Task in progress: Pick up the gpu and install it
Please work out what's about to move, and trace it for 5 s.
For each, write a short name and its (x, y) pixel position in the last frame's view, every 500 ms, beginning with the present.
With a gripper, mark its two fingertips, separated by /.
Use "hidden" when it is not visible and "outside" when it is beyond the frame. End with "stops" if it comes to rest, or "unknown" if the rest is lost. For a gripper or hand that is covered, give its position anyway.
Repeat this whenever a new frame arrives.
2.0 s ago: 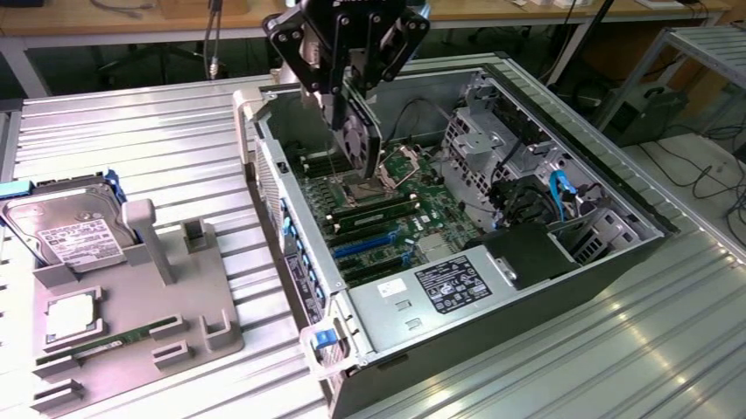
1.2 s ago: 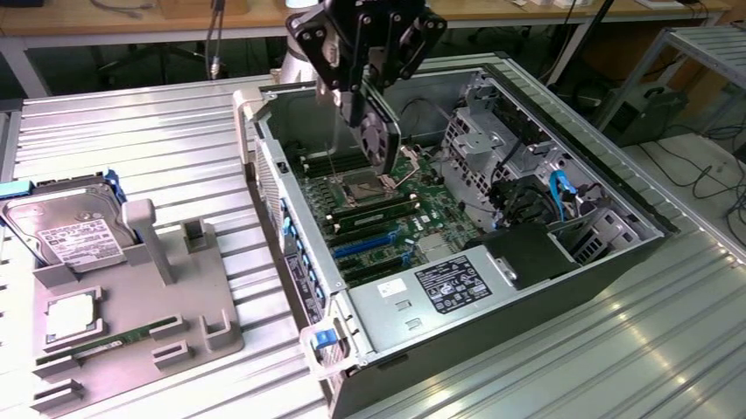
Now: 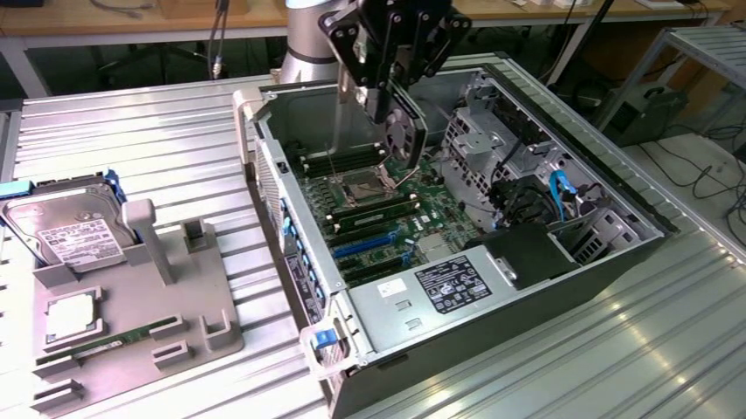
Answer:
graphics card with fan: (387, 112) (391, 111) (395, 110) (399, 109) (404, 108) (408, 107) (413, 107) (418, 106) (422, 105) (426, 104) (431, 103)
gripper: (393, 114)/(377, 117) (397, 114)/(381, 116) (401, 113)/(385, 116) (404, 112)/(389, 115) (409, 112)/(393, 114) (414, 111)/(398, 114) (419, 110)/(404, 113) (424, 109)/(409, 112) (428, 109)/(413, 111) (432, 108)/(418, 111) (436, 108)/(421, 110)

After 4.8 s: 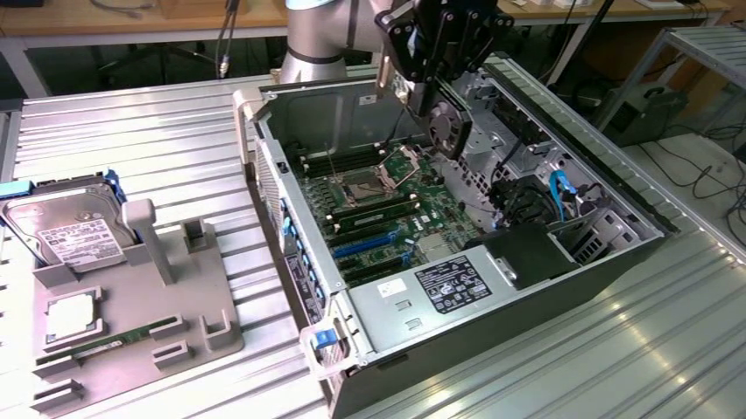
graphics card with fan: (429, 104) (434, 103) (440, 101) (448, 99) (450, 99) stops
gripper: (434, 108)/(420, 110) (438, 107)/(424, 110) (447, 106)/(433, 109) (453, 104)/(440, 106) (460, 103)/(446, 105) stops

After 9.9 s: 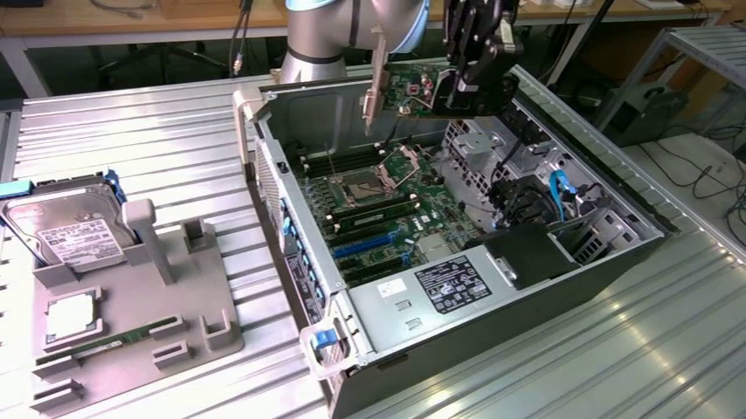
graphics card with fan: (444, 91) (444, 92) (444, 92) (444, 93) (444, 93) (444, 95) (442, 98) (439, 106) (436, 113) (433, 120) (429, 127)
gripper: (451, 94)/(457, 104) (451, 94)/(457, 104) (450, 94)/(457, 104) (449, 94)/(457, 104) (449, 94)/(457, 104) (448, 94)/(457, 104) (446, 100)/(455, 109) (443, 106)/(452, 116) (441, 114)/(448, 123) (439, 121)/(447, 131) (436, 128)/(444, 138)

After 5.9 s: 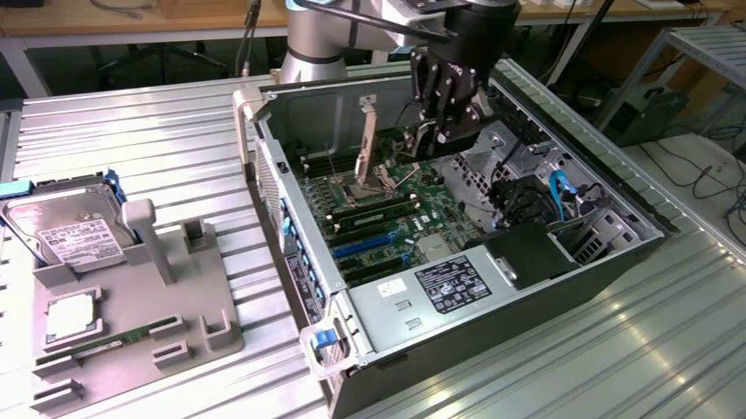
graphics card with fan: (421, 142) (416, 148) (412, 152) (410, 156) (404, 161) (397, 167) (391, 173) (388, 179) (386, 184) (384, 190) (382, 195)
gripper: (428, 140)/(436, 150) (421, 149)/(429, 158) (419, 154)/(426, 164) (418, 157)/(425, 166) (413, 161)/(420, 171) (403, 168)/(409, 178) (402, 176)/(409, 186) (397, 182)/(404, 192) (395, 187)/(401, 197) (393, 189)/(400, 199) (391, 196)/(397, 206)

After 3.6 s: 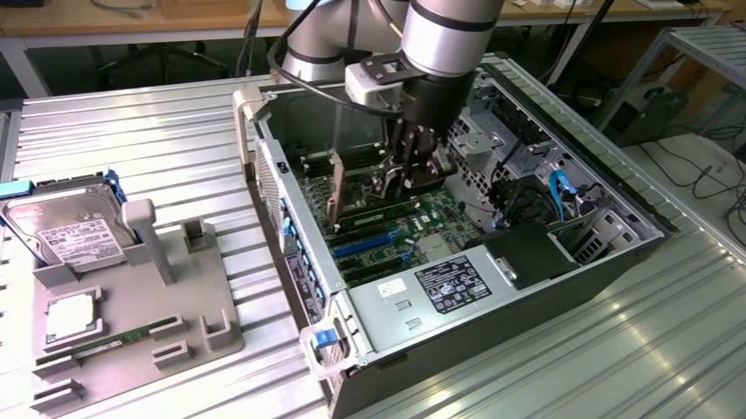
graphics card with fan: (387, 180) (385, 185) (383, 191) (381, 196) (379, 201) (376, 207) (374, 211) (372, 213) stops
gripper: (397, 184)/(403, 194) (394, 187)/(401, 197) (393, 191)/(399, 201) (391, 197)/(396, 207) (390, 204)/(395, 214) (386, 209)/(392, 220) (382, 213)/(387, 223) stops

